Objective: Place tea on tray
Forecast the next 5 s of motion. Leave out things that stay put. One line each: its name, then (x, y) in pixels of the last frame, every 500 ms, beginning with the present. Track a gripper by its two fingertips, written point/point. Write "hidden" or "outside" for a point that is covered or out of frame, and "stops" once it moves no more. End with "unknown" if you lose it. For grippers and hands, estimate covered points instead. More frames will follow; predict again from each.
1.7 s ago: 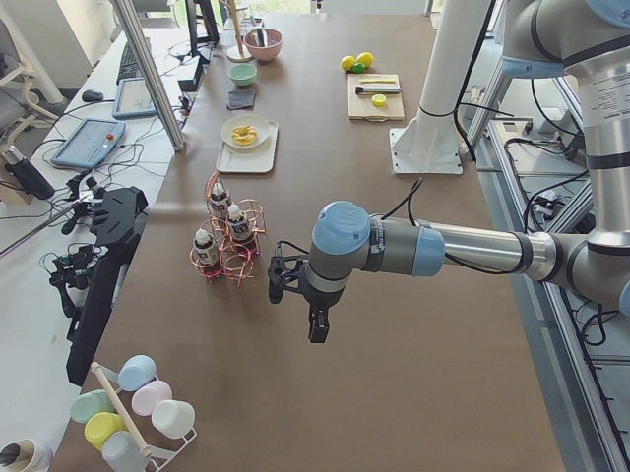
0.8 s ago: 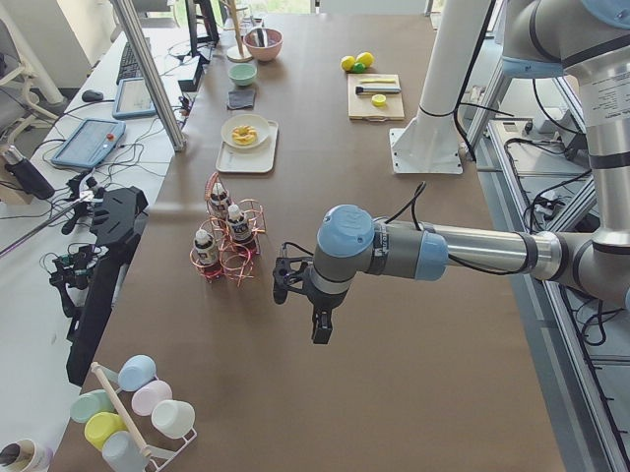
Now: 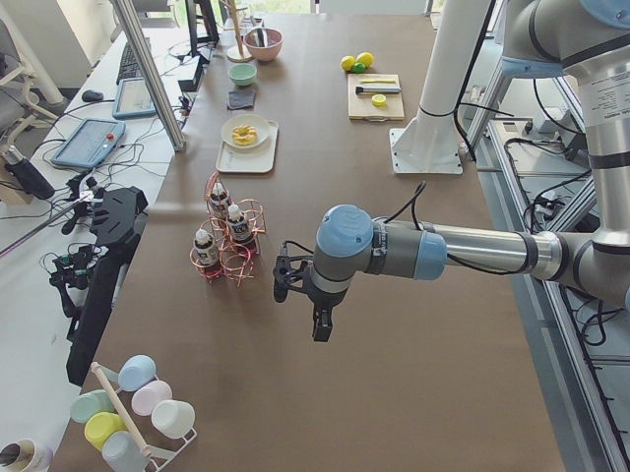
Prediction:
robot's left gripper: (317, 335)/(318, 298) (318, 335)/(318, 298) (319, 336)/(319, 299) (319, 336)/(319, 299) (319, 335)/(319, 298) (319, 335)/(319, 298) (309, 307)/(311, 271) (284, 265)/(291, 234) (260, 229)/(267, 202) (246, 217)/(254, 195) (237, 218)/(246, 197)

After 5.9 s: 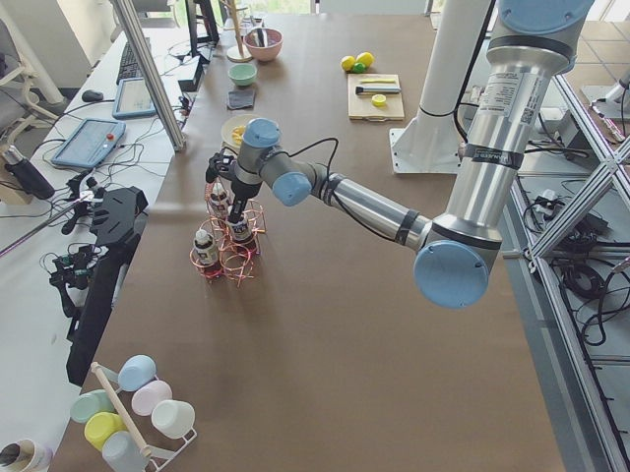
tea bottle with white cap: (241, 230) (241, 230) (241, 230) (238, 228) (238, 217) (238, 204) (240, 190) (263, 163) (284, 140) (295, 134) (304, 129)
robot's left gripper: (234, 222)/(239, 209) (232, 223)/(238, 208) (229, 221)/(235, 206) (228, 216)/(231, 208) (212, 206)/(215, 197) (212, 189)/(215, 179) (226, 168)/(229, 159) (248, 141)/(251, 132) (273, 118)/(276, 111) (288, 109)/(290, 104) (297, 109)/(300, 104)

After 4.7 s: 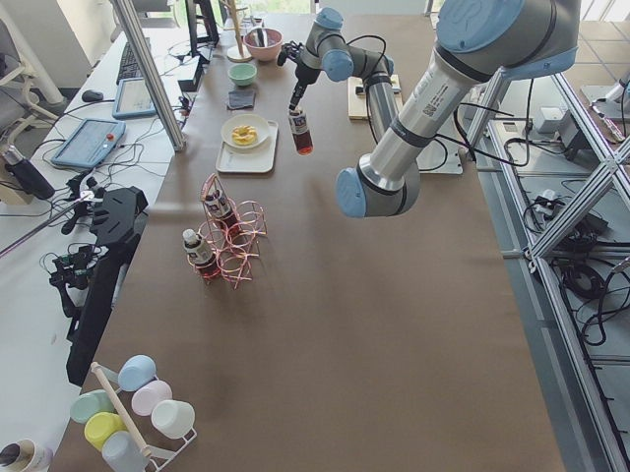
robot's left gripper: (293, 111)/(295, 106) (299, 108)/(302, 103) (301, 107)/(304, 102) (301, 109)/(304, 104) (301, 109)/(303, 103) (295, 105)/(302, 92) (284, 110)/(293, 95) (266, 147)/(280, 130) (244, 192)/(261, 174) (239, 200)/(257, 181) (239, 198)/(257, 180)
robot's right gripper: (313, 8)/(308, 0) (313, 8)/(308, 1) (314, 8)/(309, 1) (314, 8)/(309, 1) (313, 8)/(308, 1) (306, 8)/(301, 1) (294, 28)/(293, 21) (296, 72)/(298, 63) (301, 98)/(305, 89) (300, 115)/(304, 104) (304, 112)/(307, 103)

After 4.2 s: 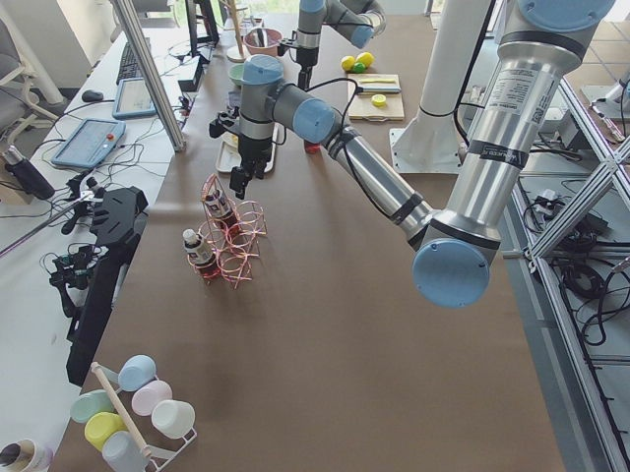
tea bottle with white cap: (311, 128) (311, 128) (311, 128) (311, 128) hidden hidden hidden hidden (239, 141) stops
robot's left gripper: (241, 197)/(259, 179) (239, 199)/(257, 181) (240, 197)/(257, 179) (240, 196)/(258, 178) (242, 198)/(260, 180) (247, 222)/(264, 202) (252, 250)/(269, 225) (257, 269)/(274, 241) (258, 272)/(274, 243) (260, 274)/(275, 244) (275, 287)/(286, 254)
robot's right gripper: (301, 104)/(304, 94) (301, 116)/(305, 105) (305, 111)/(308, 102) (309, 113)/(311, 105) (304, 109)/(306, 104) (273, 107)/(275, 103) (244, 112)/(246, 107) (235, 122)/(237, 117) (236, 126)/(238, 116) (245, 110)/(247, 98) (267, 61)/(264, 51)

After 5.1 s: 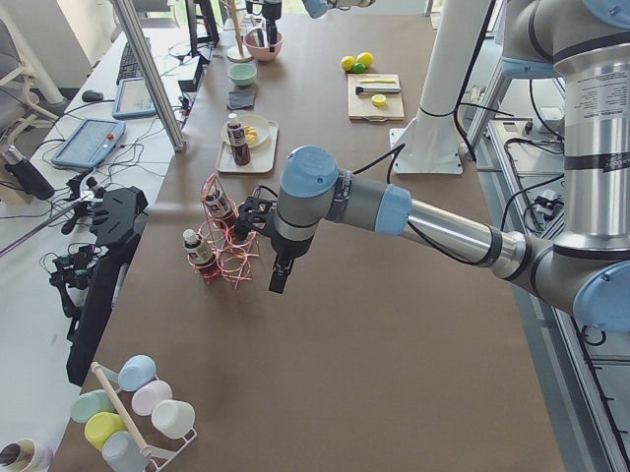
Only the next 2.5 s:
robot's left gripper: (277, 289)/(288, 255) (287, 306)/(297, 269) (297, 325)/(309, 288) (296, 335)/(306, 298) (300, 348)/(308, 309) (302, 353)/(310, 314)
robot's right gripper: (272, 54)/(269, 44) (292, 25)/(288, 16) (305, 16)/(300, 9) (311, 7)/outside (310, 2)/outside (309, 1)/outside

